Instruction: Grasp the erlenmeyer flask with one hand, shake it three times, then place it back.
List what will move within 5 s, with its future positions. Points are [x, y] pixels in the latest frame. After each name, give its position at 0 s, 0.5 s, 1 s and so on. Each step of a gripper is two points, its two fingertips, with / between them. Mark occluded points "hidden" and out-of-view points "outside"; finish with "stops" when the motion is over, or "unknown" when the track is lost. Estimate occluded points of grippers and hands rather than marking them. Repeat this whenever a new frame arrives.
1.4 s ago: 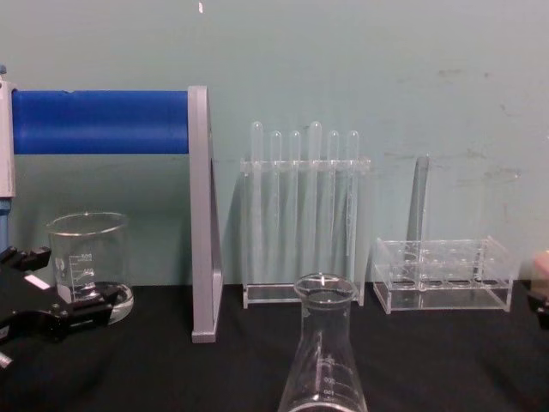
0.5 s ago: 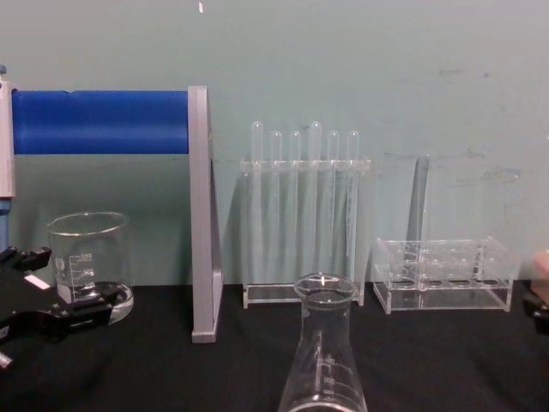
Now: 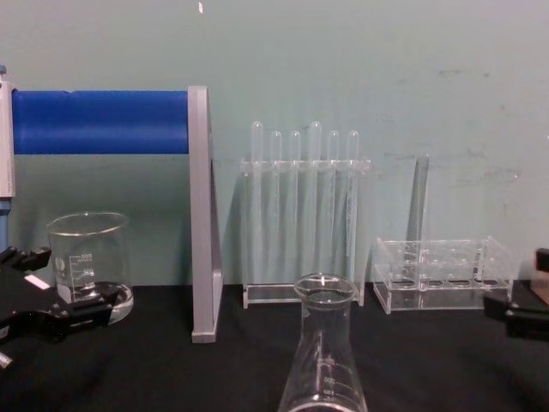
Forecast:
robot's right gripper: [486, 299]/[537, 256] [445, 326]/[483, 275] [394, 348]/[426, 299] [339, 339]/[371, 292] [310, 333]/[343, 286] [292, 335]/[326, 288] [289, 329]/[326, 285] [289, 329]/[327, 285] [289, 330]/[326, 285] [294, 321]/[319, 291] [299, 315]/[316, 295]

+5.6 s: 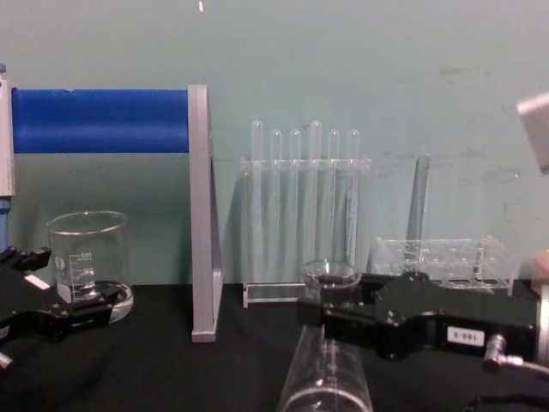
glass erlenmeyer flask: [327, 366] [353, 271] [444, 218] [407, 226] [369, 234] [300, 239] [379, 233] [494, 237] [502, 239] [372, 245] [351, 241]
robot's right gripper: [301, 300]/[320, 282] [340, 196]/[367, 187] [440, 145]/[474, 141] [488, 151]/[525, 147] [380, 157]/[414, 151] [265, 162]/[299, 154] [355, 157]/[389, 151] [506, 162]/[545, 157] [500, 162]/[539, 158] [340, 170]/[374, 163] [326, 162]/[360, 155]

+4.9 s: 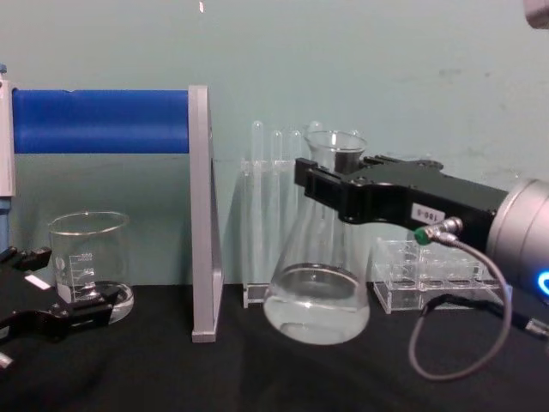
glass erlenmeyer flask: [323, 243] [466, 233] [446, 232] [387, 233] [341, 233] [353, 228] [507, 233] [526, 244] [405, 257] [355, 282] [350, 319]
robot's right gripper: [305, 167]/[339, 159] [452, 152]/[489, 147] outside [447, 154]/[483, 149] [302, 161]/[335, 153] [341, 154]/[374, 147] [500, 158]/[538, 153] [525, 170]/outside [373, 182]/[406, 174] [333, 204]/[363, 193] [325, 251]/[351, 236]

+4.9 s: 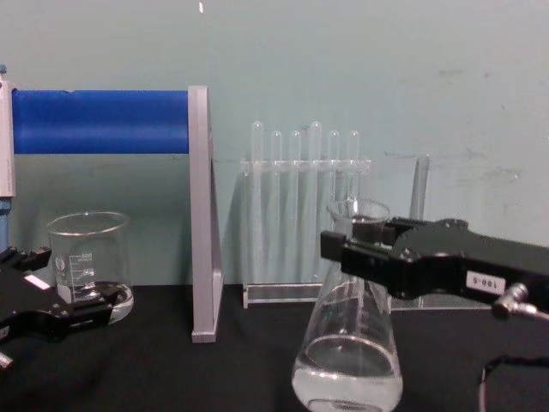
glass erlenmeyer flask: [351, 314] [349, 337] [346, 360] [345, 375] [344, 381] [343, 385] stops
robot's right gripper: [328, 238]/[354, 225] [322, 288]/[345, 268] [319, 302]/[340, 281] [319, 311]/[339, 291] [319, 316]/[339, 296] [317, 323]/[337, 303] [317, 324]/[337, 304] [317, 324]/[337, 305] [313, 333]/[340, 307] [306, 341]/[350, 298] [306, 340]/[349, 297]

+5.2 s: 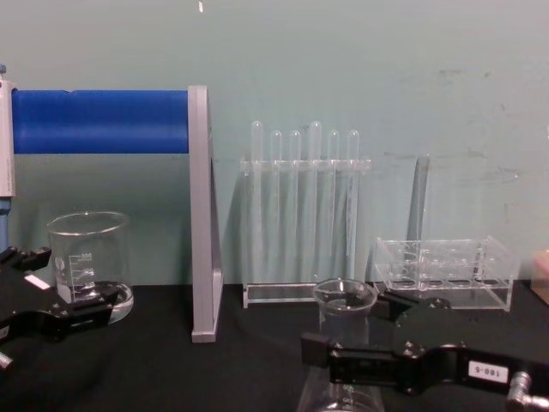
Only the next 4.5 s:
robot's right gripper: [304, 341]/[348, 297] [319, 360]/[361, 310] [392, 360]/[435, 313] [464, 272]/[520, 244] [465, 272]/[529, 256] [466, 308]/[530, 295] stops

